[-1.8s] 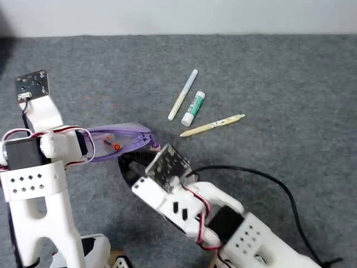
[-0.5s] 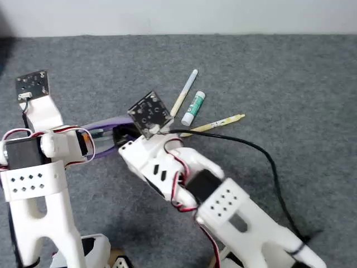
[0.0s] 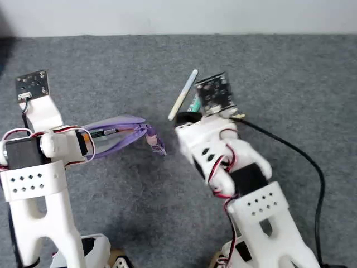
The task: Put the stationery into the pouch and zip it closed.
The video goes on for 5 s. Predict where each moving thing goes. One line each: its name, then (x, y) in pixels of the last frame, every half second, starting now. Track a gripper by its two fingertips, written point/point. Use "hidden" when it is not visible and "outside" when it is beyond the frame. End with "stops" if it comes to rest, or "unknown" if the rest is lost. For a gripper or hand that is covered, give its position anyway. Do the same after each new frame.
yellow pen: (213, 126) (213, 126) (212, 127) (209, 136) (212, 146) (190, 139) (134, 115) (135, 114) (128, 104) (117, 92) (118, 97)
right gripper: (177, 114)/(184, 112) (208, 122)/(218, 116) (202, 136)/(209, 124) (202, 138)/(204, 131) (200, 143)/(204, 137) (183, 134)/(189, 129) (126, 104)/(136, 101) (127, 103)/(138, 101) (121, 94)/(133, 93) (111, 84)/(124, 83) (111, 93)/(125, 90)

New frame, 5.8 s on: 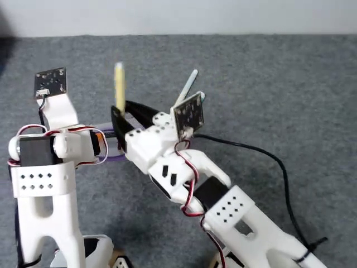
purple mesh zipper pouch: (114, 140) (115, 140) (112, 141) (105, 142) (104, 141) (105, 142) (106, 143) (106, 143) (106, 143) (107, 144) (108, 146)
yellow pen: (120, 106) (116, 125) (109, 138) (101, 142) (99, 144) (100, 144) (100, 144) stops
orange and black pen: (118, 133) (117, 134) (116, 134) hidden hidden (101, 139) stops
left gripper: (84, 140)/(79, 141) (84, 140)/(79, 141) (79, 141)/(74, 142) (68, 140)/(64, 141) (66, 138)/(62, 140) (70, 140)/(65, 141) (70, 140)/(66, 142) stops
right gripper: (113, 107)/(126, 102) (126, 127)/(136, 121) (154, 132)/(163, 126) (190, 117)/(200, 116) (197, 107)/(206, 107) (190, 97)/(202, 97) (186, 96)/(201, 97) (187, 101)/(200, 103) (186, 106)/(198, 108) (185, 104)/(196, 106) (184, 102)/(194, 102)

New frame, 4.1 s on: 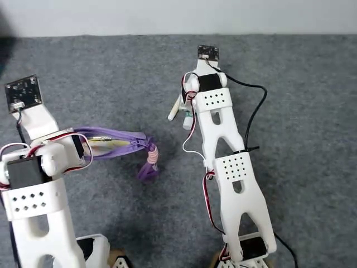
purple mesh zipper pouch: (106, 143) (107, 145) (109, 146) (110, 135) (111, 121) (113, 117) stops
yellow pen: (100, 144) (102, 144) (103, 144) (106, 138) (108, 129) (110, 126) stops
green and white glue stick: (191, 112) (190, 108) (189, 104) hidden (151, 94) (120, 85) (108, 92) (113, 94) (119, 97) (123, 99) hidden
left gripper: (70, 140)/(66, 142) (71, 141)/(67, 143) (73, 142)/(68, 143) (75, 130)/(71, 131) (76, 112)/(72, 113) (76, 106)/(72, 107) stops
right gripper: (186, 107)/(197, 108) (185, 104)/(195, 105) (181, 100)/(191, 100) (168, 100)/(179, 98) (144, 104)/(158, 101) (111, 97)/(128, 92) (98, 102)/(116, 94) (103, 104)/(121, 96) (108, 106)/(126, 97) (110, 109)/(129, 99) (103, 113)/(126, 100)

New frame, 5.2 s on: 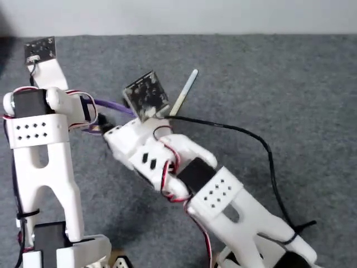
pastel blue and cream pen: (183, 95) hidden (183, 95) (183, 95) (183, 95) (181, 97) (181, 99) hidden hidden hidden (201, 137)
right gripper: (100, 115)/(125, 100) (139, 99)/(152, 93) (182, 99)/(196, 98) (173, 94)/(189, 94) (174, 101)/(187, 101) (176, 108)/(184, 108) (176, 112)/(184, 111) (176, 119)/(183, 117) (174, 126)/(181, 124) (180, 136)/(188, 134) (195, 154)/(205, 152)

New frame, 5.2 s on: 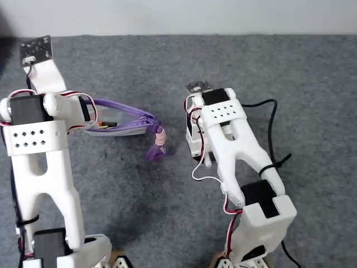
pastel blue and cream pen: (201, 137) (196, 150) (196, 150) (203, 164) (205, 165) (174, 133) (135, 94) (107, 69) (121, 101) (123, 126) (122, 125)
right gripper: (200, 161)/(211, 159) (191, 140)/(202, 137) (188, 137)/(200, 135) (193, 147)/(202, 144) (195, 144)/(203, 141) (164, 110)/(174, 108) (125, 70)/(138, 67) (99, 47)/(113, 44) (119, 91)/(132, 88) (129, 123)/(141, 117) (129, 121)/(142, 116)

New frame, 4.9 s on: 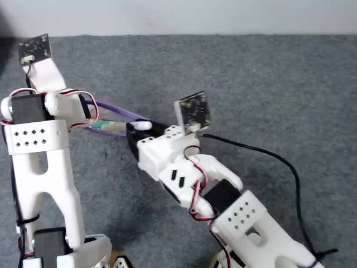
purple mesh zipper pouch: (115, 120) (115, 117) (116, 117) (116, 117) (116, 117) (116, 117) (117, 117) (160, 120) (198, 133) (210, 137) (220, 140)
pastel blue and cream pen: (124, 126) (115, 119) (113, 118) (113, 118) (113, 118) (113, 118) (114, 119) (160, 114) (197, 135) hidden hidden
left gripper: (78, 104)/(74, 106) (79, 104)/(75, 105) (80, 104)/(75, 105) (80, 104)/(75, 106) (80, 104)/(75, 106) (80, 104)/(75, 106) (81, 103)/(76, 104) (138, 97)/(134, 97) (192, 115)/(189, 113) (200, 122)/(180, 115) (205, 128)/(173, 116)
right gripper: (128, 124)/(139, 119) (131, 111)/(153, 102) (152, 135)/(173, 125) (156, 140)/(174, 131) (154, 138)/(169, 131) (152, 136)/(164, 131) (164, 146)/(176, 140) (171, 170)/(183, 164) (180, 186)/(192, 180) (183, 176)/(195, 170) (185, 167)/(197, 162)

